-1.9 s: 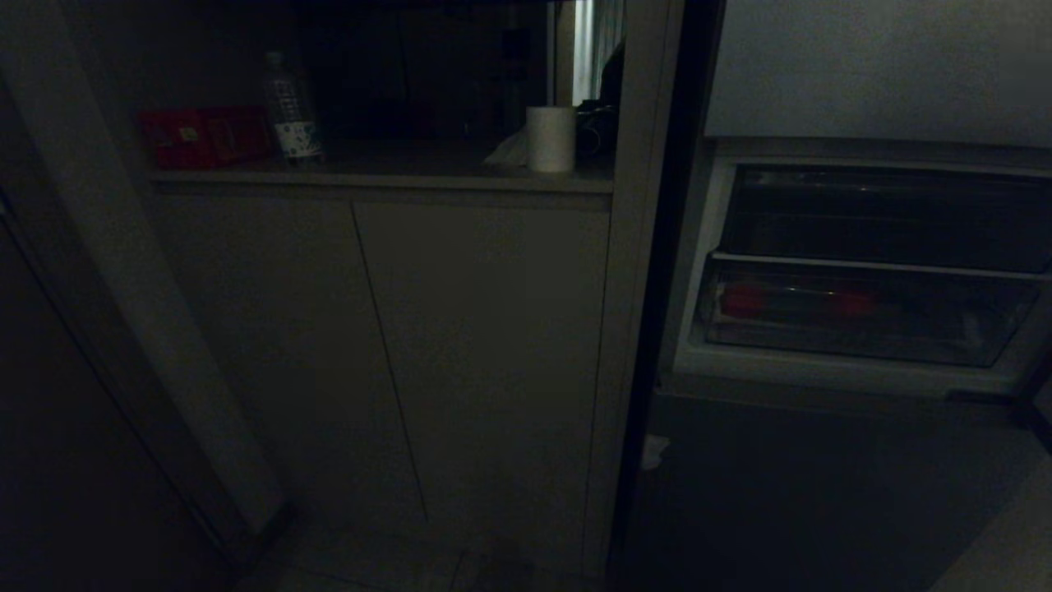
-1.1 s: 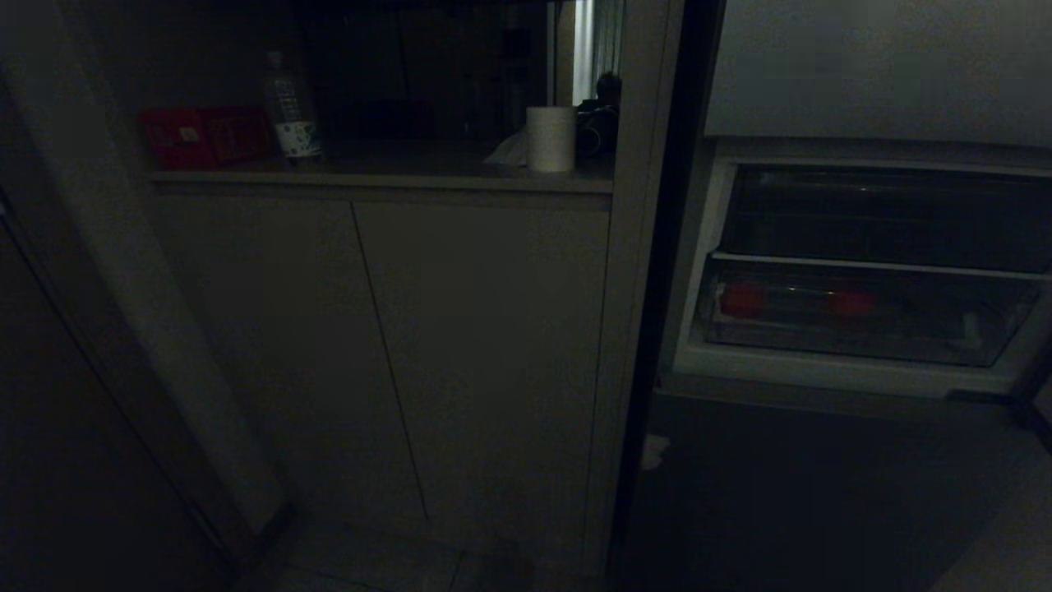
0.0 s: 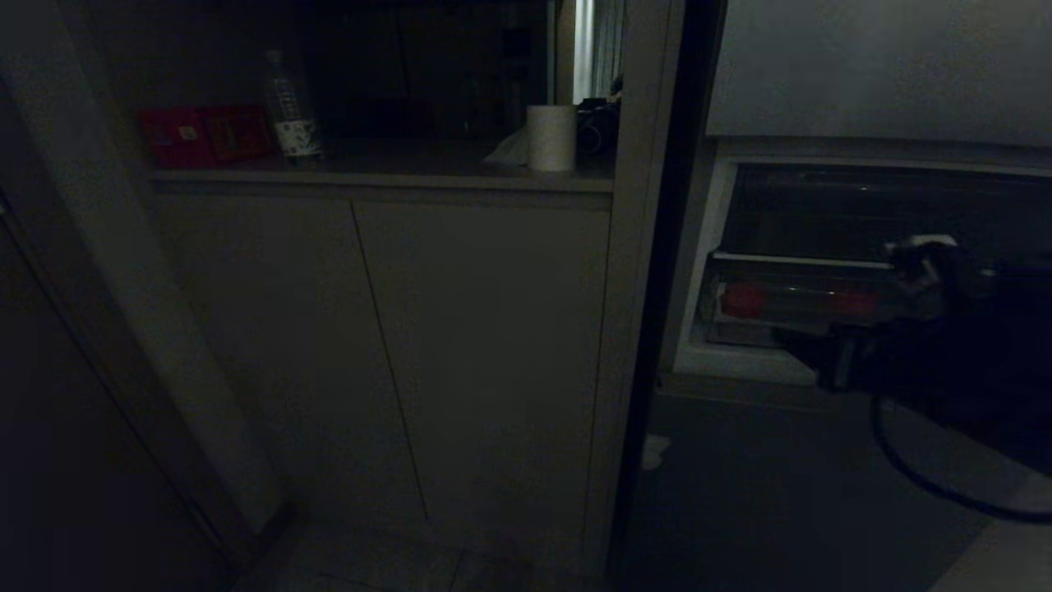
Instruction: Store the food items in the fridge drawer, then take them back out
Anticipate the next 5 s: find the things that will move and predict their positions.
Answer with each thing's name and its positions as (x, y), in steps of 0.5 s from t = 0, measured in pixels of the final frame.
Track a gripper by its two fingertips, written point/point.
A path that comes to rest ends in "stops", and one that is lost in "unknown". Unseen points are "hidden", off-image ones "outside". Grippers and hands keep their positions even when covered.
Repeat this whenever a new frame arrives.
clear plastic fridge drawer: (858, 307) (858, 307) (858, 307) (858, 307) (858, 307) (858, 307) (858, 307) (858, 307) (863, 311) (873, 318) (877, 323)
red round fruit: (743, 301) (743, 301) (743, 301) hidden hidden hidden hidden hidden (748, 306) (756, 314) (760, 320)
orange round fruit: (850, 304) hidden (850, 304) (850, 304) (850, 304) (850, 304) (850, 304) (850, 304) (860, 309) (878, 321) hidden
right gripper: (771, 334)/(776, 327) (722, 309)/(727, 302) (707, 299)/(713, 293) (709, 296)/(716, 290) (711, 293)/(718, 288) (710, 293)/(717, 288) (705, 291)/(712, 286) (702, 296)/(709, 291) (706, 307)/(712, 301) (715, 321)/(721, 314) (730, 328)/(737, 321)

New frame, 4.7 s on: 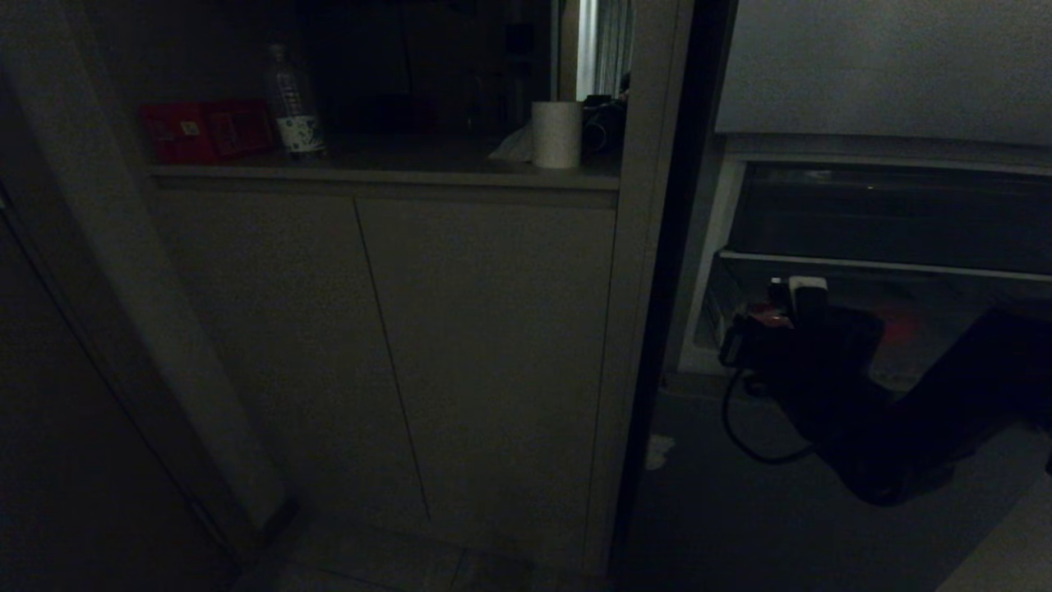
clear plastic fridge drawer: (878, 322) (876, 323) (874, 325) (873, 326) (873, 326) (873, 326) (873, 326) (874, 328) (878, 335) (884, 345) (889, 354)
red round fruit: (761, 319) (759, 320) (756, 321) (754, 322) (754, 322) (754, 322) (754, 322) (756, 325) (761, 333) (768, 344) (776, 356)
orange round fruit: (888, 327) hidden hidden hidden (878, 329) (878, 329) (878, 329) (877, 331) (885, 340) (899, 351) (912, 362)
right gripper: (720, 327)/(727, 321) (739, 328)/(746, 322) (759, 330)/(765, 323) (786, 315)/(792, 308) (810, 278)/(815, 271) (844, 285)/(849, 279) (866, 275)/(871, 268) (846, 291)/(852, 286) (862, 313)/(869, 308) (898, 329)/(905, 323) (934, 344)/(941, 338)

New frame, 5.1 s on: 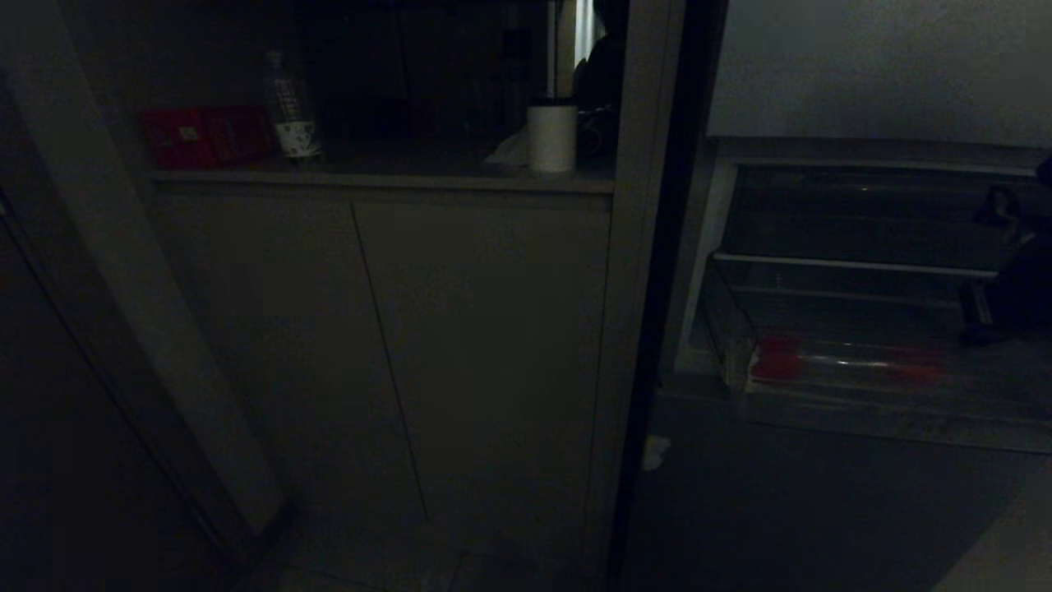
clear plastic fridge drawer: (891, 357) (891, 357) (894, 360) (899, 367) (899, 368) (904, 375) stops
red round fruit: (778, 359) (778, 359) (781, 364) (787, 374) (788, 375) (792, 383) stops
orange round fruit: (916, 365) (916, 365) (921, 371) (932, 381) (936, 381) (943, 388) stops
right gripper: (944, 349)/(950, 342) (934, 342)/(941, 335) (928, 342)/(935, 336) (937, 333)/(942, 327) (929, 338)/(935, 332) (933, 348)/(940, 341) (928, 337)/(934, 331) (915, 342)/(925, 335) (902, 361)/(950, 356) (899, 379)/(974, 377) (908, 390)/(981, 390)

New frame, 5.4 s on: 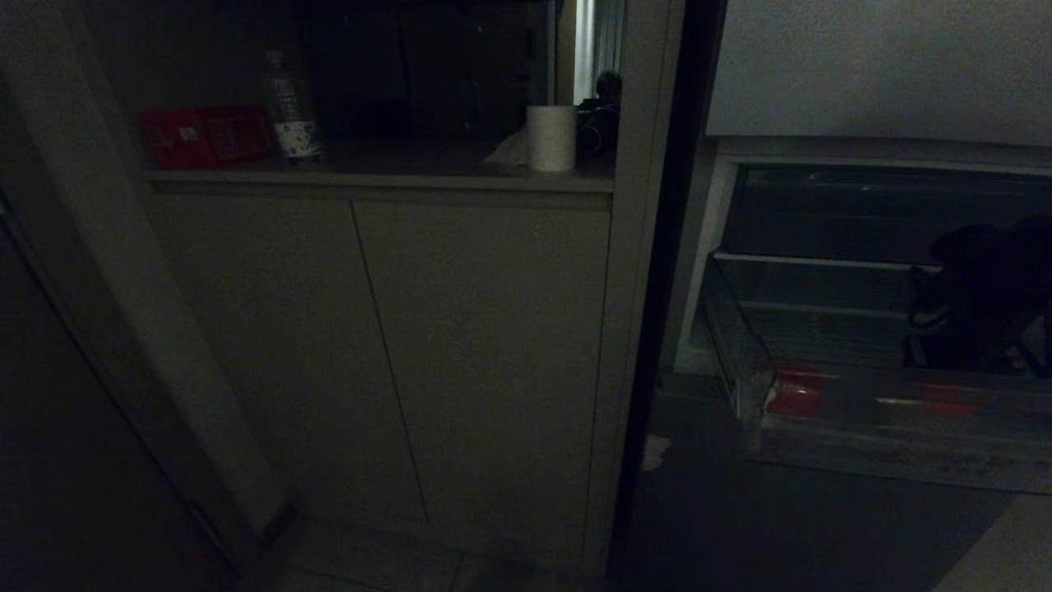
clear plastic fridge drawer: (907, 380) (907, 380) (907, 380) (907, 380) (907, 380) (904, 379) (845, 363) (704, 343) (564, 322) (554, 322) (554, 322)
red round fruit: (794, 390) (794, 390) (794, 390) (794, 390) (794, 390) (791, 389) (741, 377) (616, 367) (490, 357) stops
orange round fruit: (948, 393) (973, 343) hidden hidden hidden hidden hidden hidden hidden hidden hidden
right gripper: (917, 391)/(978, 391) (933, 342)/(1007, 339) outside outside outside outside outside outside outside outside outside

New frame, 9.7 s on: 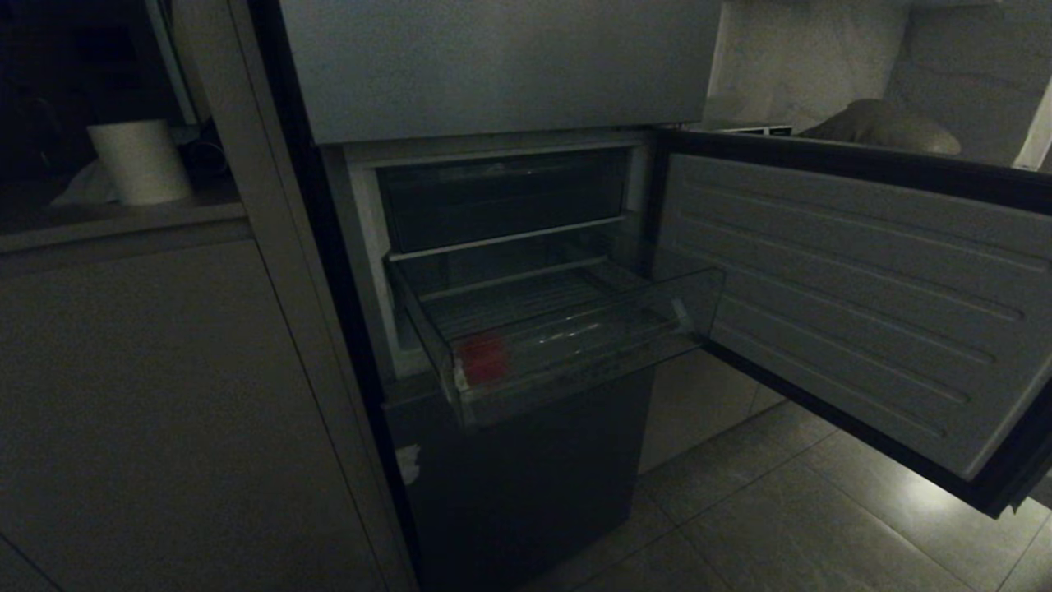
clear plastic fridge drawer: (554, 322) (554, 322) (639, 332) (729, 343) (820, 354) (823, 354) (826, 355) (850, 381) (874, 413) stops
red round fruit: (482, 359) (482, 359) (557, 363) (639, 367) (720, 372) (722, 372) (725, 373) (742, 399) (763, 430) stops
right gripper: outside outside outside outside outside outside outside outside outside (999, 355)/(1004, 347) (887, 358)/(893, 350)

